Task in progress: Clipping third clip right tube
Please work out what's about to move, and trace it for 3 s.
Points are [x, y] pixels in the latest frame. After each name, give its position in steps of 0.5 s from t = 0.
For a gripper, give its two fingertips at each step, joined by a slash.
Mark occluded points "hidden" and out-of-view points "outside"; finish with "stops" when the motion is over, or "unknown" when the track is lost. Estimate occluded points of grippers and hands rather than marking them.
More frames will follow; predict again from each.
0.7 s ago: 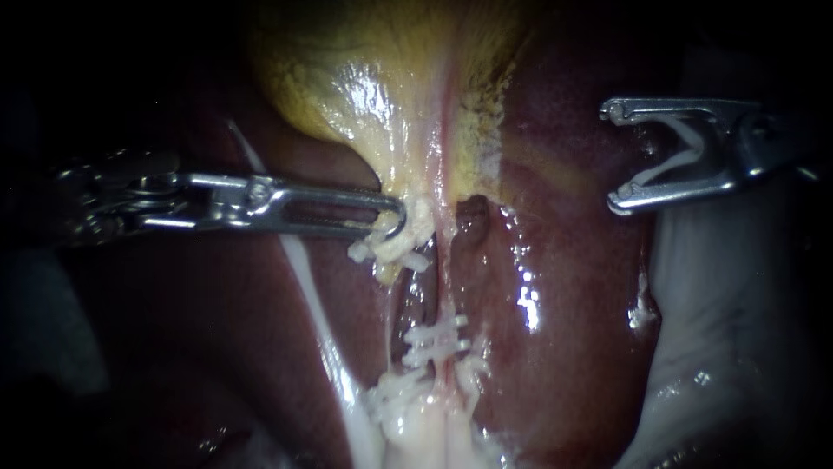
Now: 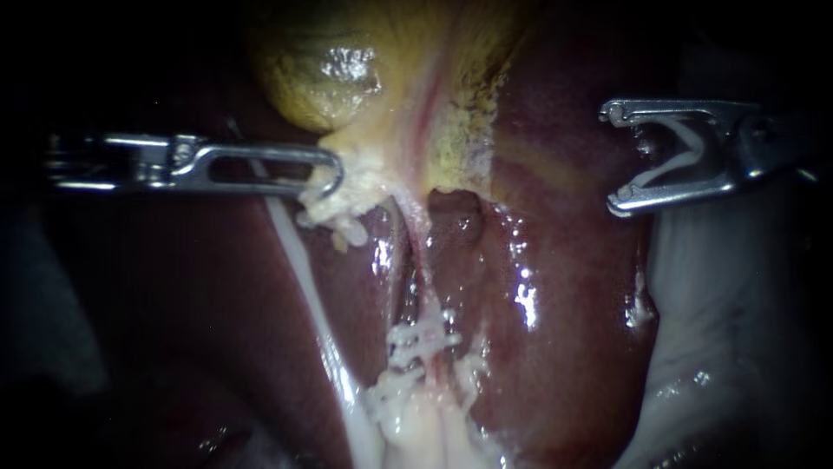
white surgical clip: [659, 154] [613, 182] [567, 209] [521, 237] [481, 241] [441, 246] [409, 249]
left gripper: [342, 169]/[337, 181] [334, 169]/[329, 181] [327, 169]/[322, 181] [319, 169]/[314, 181] [319, 172]/[314, 184] stops
right gripper: [603, 111]/[610, 205] [561, 142]/[564, 229] [518, 173]/[517, 253] [476, 205]/[470, 278] [440, 212]/[431, 278] [403, 220]/[392, 279] [374, 227]/[361, 280]

